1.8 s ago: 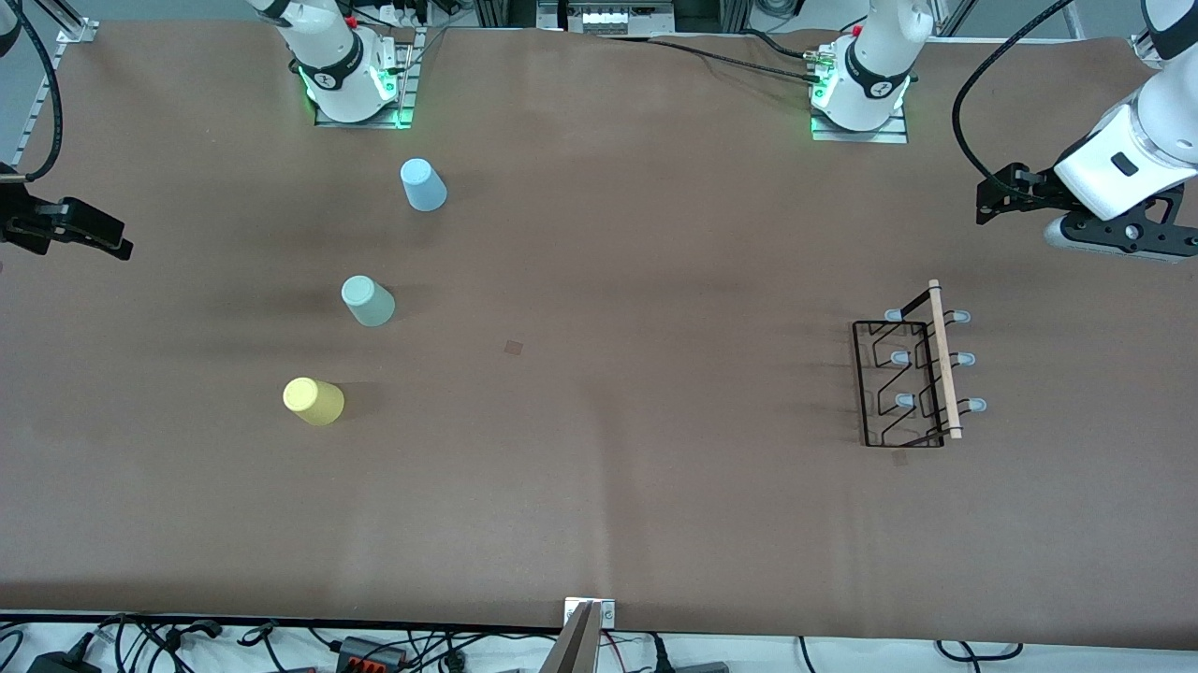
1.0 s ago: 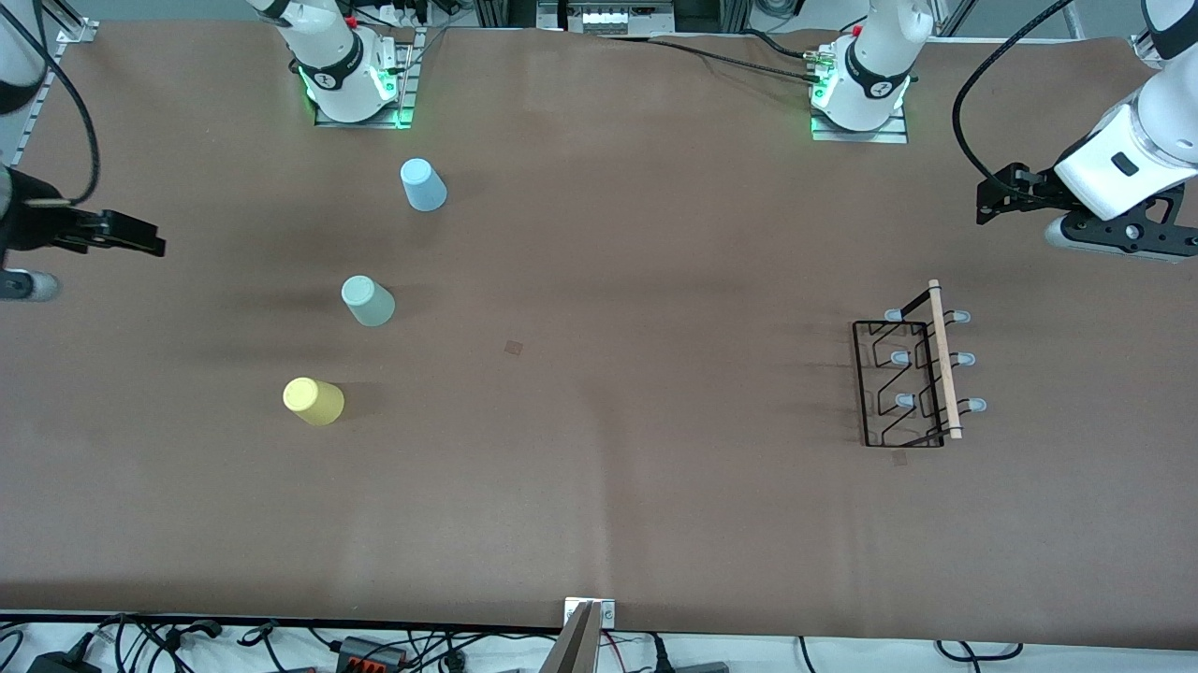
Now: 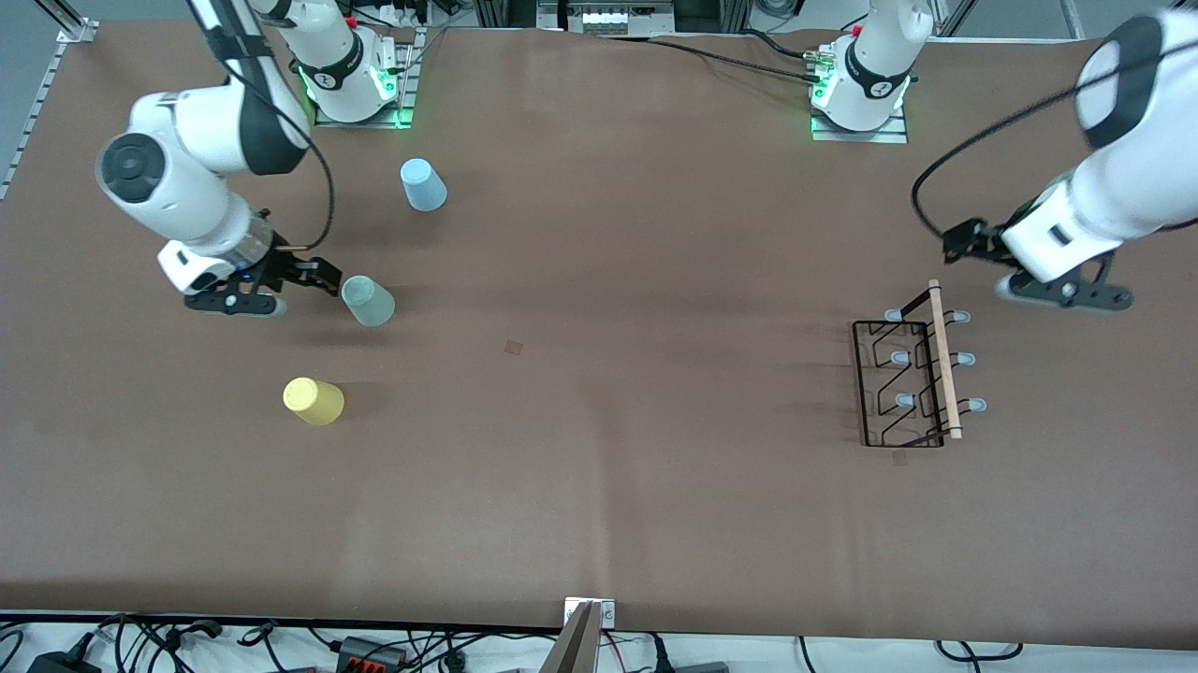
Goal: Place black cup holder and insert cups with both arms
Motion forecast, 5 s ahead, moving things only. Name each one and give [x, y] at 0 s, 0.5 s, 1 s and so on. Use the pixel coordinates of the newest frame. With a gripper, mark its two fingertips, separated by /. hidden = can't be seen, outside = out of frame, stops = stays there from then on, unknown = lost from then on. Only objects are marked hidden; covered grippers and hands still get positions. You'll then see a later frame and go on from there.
black wire cup holder with wooden handle: [913, 372] [913, 372] [913, 370] [912, 369] [865, 356] [762, 333] [661, 310] [624, 303] [612, 303] stops
pale green cup: [367, 301] [367, 301] [367, 301] [367, 301] [367, 302] [352, 295] [336, 286] [337, 286] [335, 284] [330, 268] [414, 254]
robot's left gripper: [948, 259]/[1015, 268] [929, 329]/[992, 338] [922, 355]/[967, 361] [934, 358]/[944, 359] [903, 341]/[913, 343] [740, 299]/[751, 301] [648, 284]/[658, 285] [612, 283]/[621, 283] [598, 286]/[623, 287] [650, 283]/[709, 285] [805, 312]/[869, 315]
robot's right gripper: [281, 289]/[333, 292] [312, 289]/[361, 294] [333, 293]/[380, 298] [339, 293]/[385, 297] [349, 295]/[381, 298] [329, 285]/[363, 289] [311, 274]/[347, 277] [312, 273]/[348, 277] [311, 272]/[346, 276] [306, 257]/[342, 264] [420, 192]/[455, 208]

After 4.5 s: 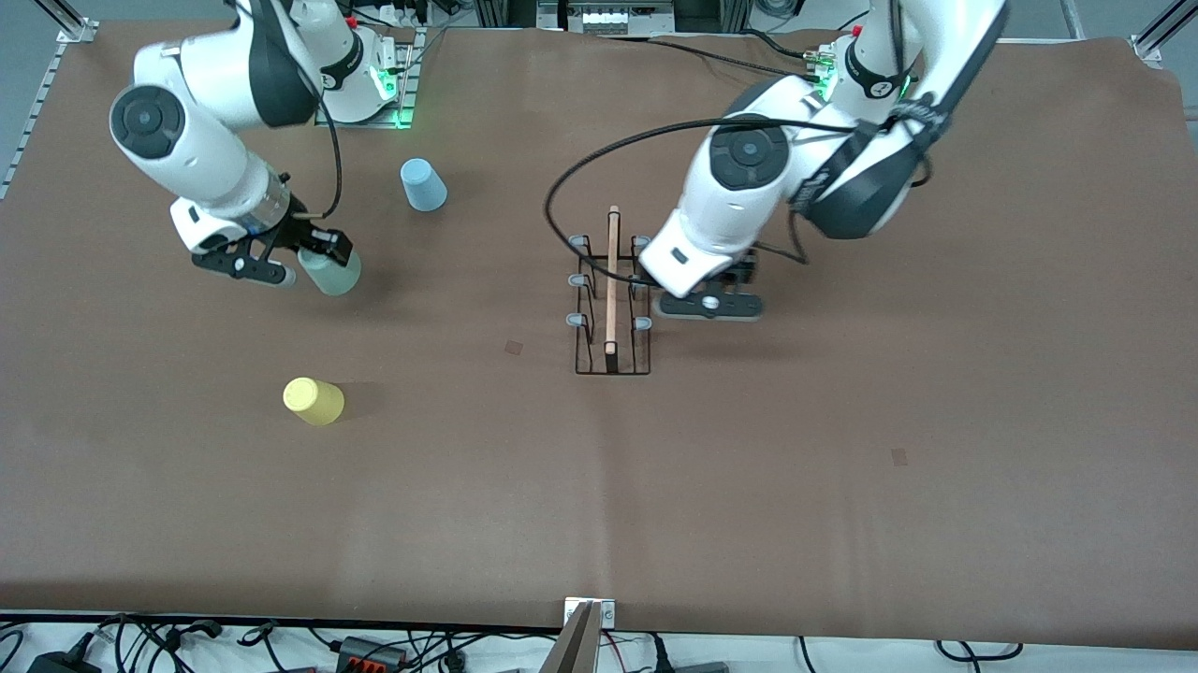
pale green cup: [329, 267] [417, 253] [504, 239] [574, 231] [578, 242] [579, 253] stops
robot's left gripper: [654, 283]/[714, 285] [810, 314]/[874, 316] [895, 349]/[963, 348] [897, 334]/[961, 336] [952, 279]/[1018, 280] [993, 272]/[1061, 270] [988, 275]/[1056, 273] stops
robot's right gripper: [306, 255]/[342, 263] [424, 191]/[459, 207] [532, 204]/[562, 225] [562, 207]/[590, 228] [560, 210]/[592, 233] [486, 234]/[532, 261] [300, 298]/[358, 305] [240, 368]/[298, 359] [263, 402]/[317, 392] [278, 405]/[330, 395] [287, 404]/[324, 397]

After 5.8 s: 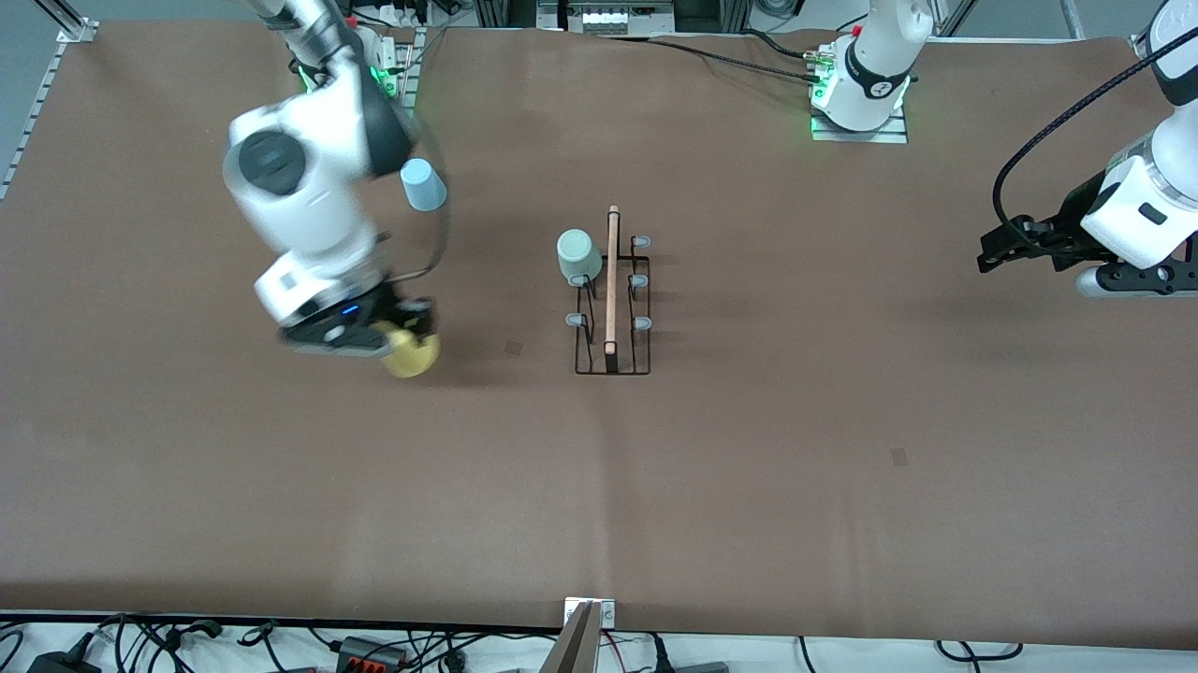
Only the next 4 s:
yellow cup: [404, 350] [538, 323] [571, 322] [580, 330] stops
robot's right gripper: [381, 338]/[423, 341] [518, 306]/[555, 320] [550, 304]/[586, 317] [521, 310]/[573, 328] [180, 280]/[249, 295] [26, 207]/[93, 225] [62, 236]/[134, 243] [49, 237]/[124, 243] [40, 258]/[115, 265]

